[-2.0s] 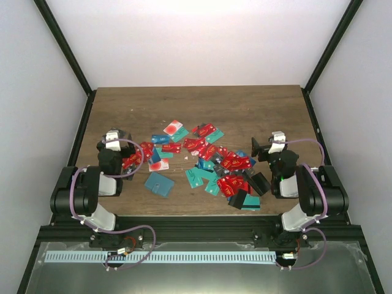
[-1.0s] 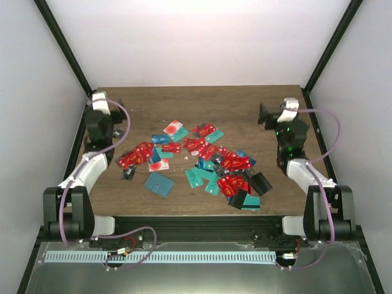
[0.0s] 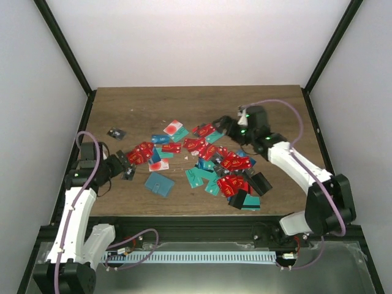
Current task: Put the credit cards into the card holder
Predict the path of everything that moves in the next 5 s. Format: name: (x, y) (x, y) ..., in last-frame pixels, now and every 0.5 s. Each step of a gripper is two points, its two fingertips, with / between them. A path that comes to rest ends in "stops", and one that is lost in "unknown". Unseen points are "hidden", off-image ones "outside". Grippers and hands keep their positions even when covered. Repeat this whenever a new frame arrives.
blue card holder: (159, 184) (161, 184) (164, 184) (167, 184) (167, 184) (168, 184) (168, 184) (168, 185) (168, 184) (170, 183) (172, 181)
robot's left gripper: (108, 172)/(127, 158) (137, 191)/(145, 182) (146, 195)/(151, 190) (157, 184)/(163, 178) (151, 180)/(161, 176) (161, 182)/(170, 180) (163, 183)/(168, 182) (165, 183)/(165, 183) (160, 183)/(161, 183) (165, 183)/(166, 183) (168, 178)/(169, 178)
robot's right gripper: (214, 122)/(229, 131) (172, 173)/(186, 171) (164, 176)/(175, 173) (169, 189)/(177, 188) (173, 186)/(182, 185) (185, 184)/(196, 183) (201, 187)/(212, 187) (197, 185)/(208, 184) (184, 179)/(197, 178) (173, 185)/(184, 185) (176, 184)/(177, 184)

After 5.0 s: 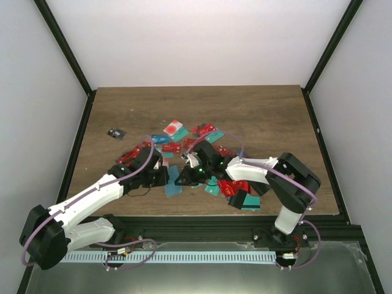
blue card holder: (172, 181) (177, 167) (183, 156) (188, 161) (185, 169) (181, 174) (172, 182) (172, 187) (174, 188) (169, 192) (168, 193)
robot's left gripper: (168, 178)/(169, 177) (165, 157)/(176, 155) (162, 161)/(168, 161) (152, 165)/(166, 163) (161, 175)/(176, 173) (169, 173)/(170, 173) (163, 171)/(164, 171) (168, 173)/(168, 173) (162, 181)/(163, 180) (146, 195)/(147, 194) (146, 197)/(146, 197)
robot's right gripper: (176, 183)/(177, 183) (177, 165)/(178, 165) (186, 157)/(187, 158) (194, 168)/(195, 168) (188, 175)/(189, 176) (186, 175)/(187, 176) (178, 185)/(186, 188) (178, 180)/(186, 183) (176, 186)/(182, 188) (173, 185)/(179, 187) (168, 184)/(173, 186)

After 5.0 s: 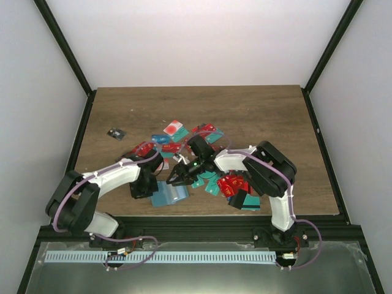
blue card holder: (168, 193) (171, 191) (173, 192) (174, 191) stops
robot's left gripper: (146, 196)/(147, 195) (150, 191)/(150, 191) (150, 190)/(151, 190) (151, 190)/(151, 190) (154, 189)/(159, 188) (149, 177)/(163, 173) (155, 170)/(168, 166) (142, 156)/(155, 151) (123, 155)/(135, 149) (120, 153)/(132, 148) (123, 160)/(133, 155)
robot's right gripper: (167, 183)/(172, 185) (170, 183)/(177, 184) (175, 187)/(182, 188) (170, 186)/(177, 188) (164, 192)/(169, 194) (166, 190)/(171, 192) (166, 183)/(172, 185) (161, 171)/(168, 173) (147, 158)/(155, 162) (133, 163)/(141, 168) (132, 157)/(139, 164)

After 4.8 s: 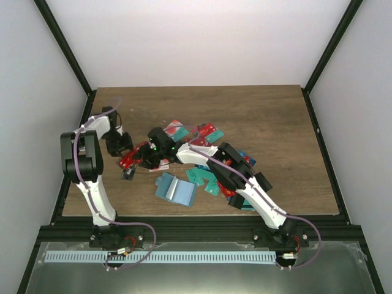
red VIP card: (130, 159) (136, 160) (145, 160) (156, 155) (165, 148) (170, 145) (173, 143) (176, 141) (176, 132) (183, 135) (195, 146)
red card with black stripe: (136, 157) (139, 158) (147, 158) (157, 156) (166, 152) (170, 151) (173, 151) (176, 151) (186, 163) (192, 171) (192, 171)
black card: (126, 159) hidden hidden hidden hidden hidden hidden hidden hidden (203, 165) (203, 165)
red card with gold print: (145, 150) (145, 149) (149, 148) (153, 147) stops
robot's left gripper: (122, 156)/(132, 151) (126, 160)/(135, 156) (141, 162)/(148, 159) (141, 161)/(151, 157) (149, 157)/(157, 153) (159, 147)/(165, 143) (165, 137)/(167, 134) (167, 131)/(167, 131) (163, 114)/(163, 114) (174, 129)/(175, 129) (191, 140)/(191, 140)
robot's right gripper: (133, 158)/(140, 165) (133, 160)/(139, 165) (145, 165)/(148, 166) (154, 163)/(154, 163) (164, 156)/(165, 156) (175, 153)/(175, 154) (175, 155)/(175, 155) (176, 154)/(177, 154) (196, 150)/(204, 153) (201, 143)/(208, 143) (201, 151)/(203, 152)

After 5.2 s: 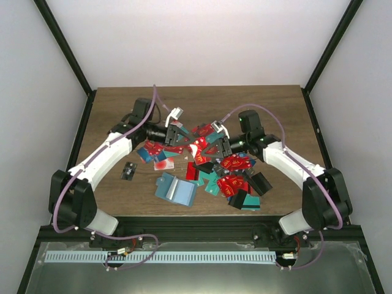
red VIP card: (200, 150) (206, 154) (203, 145) (197, 155) (183, 182) (177, 188) (174, 188) (172, 187) (169, 187) stops
robot's left gripper: (194, 141)/(194, 141) (185, 143)/(191, 141) (195, 146)/(198, 144) (198, 144)/(198, 144) (181, 181)/(181, 181) (172, 189)/(173, 189) (171, 186)/(172, 186) (171, 186)/(171, 186) (164, 181)/(165, 181) stops
robot's right gripper: (201, 155)/(201, 155) (206, 157)/(206, 157) (203, 149)/(203, 149) (201, 150)/(202, 151) (199, 180)/(204, 181) (190, 198)/(196, 199) (187, 198)/(192, 199) (187, 189)/(192, 190) (187, 184)/(192, 185) (184, 182)/(189, 183) (187, 183)/(192, 183)

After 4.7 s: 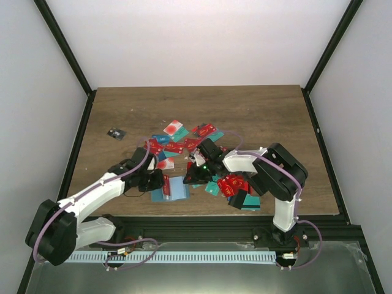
red VIP card: (165, 186) (167, 186) (169, 187) (171, 188) (175, 188) (178, 188) (180, 187) (181, 187) (179, 188) stops
robot's left gripper: (164, 183)/(165, 183) (165, 185)/(166, 185) (167, 186)/(168, 186) (168, 187)/(168, 187) (172, 188)/(172, 187) (174, 187)/(175, 187) (177, 187)/(178, 187) (179, 187)/(179, 186) (172, 188)/(179, 185) (171, 181)/(176, 179) (170, 190)/(170, 189)

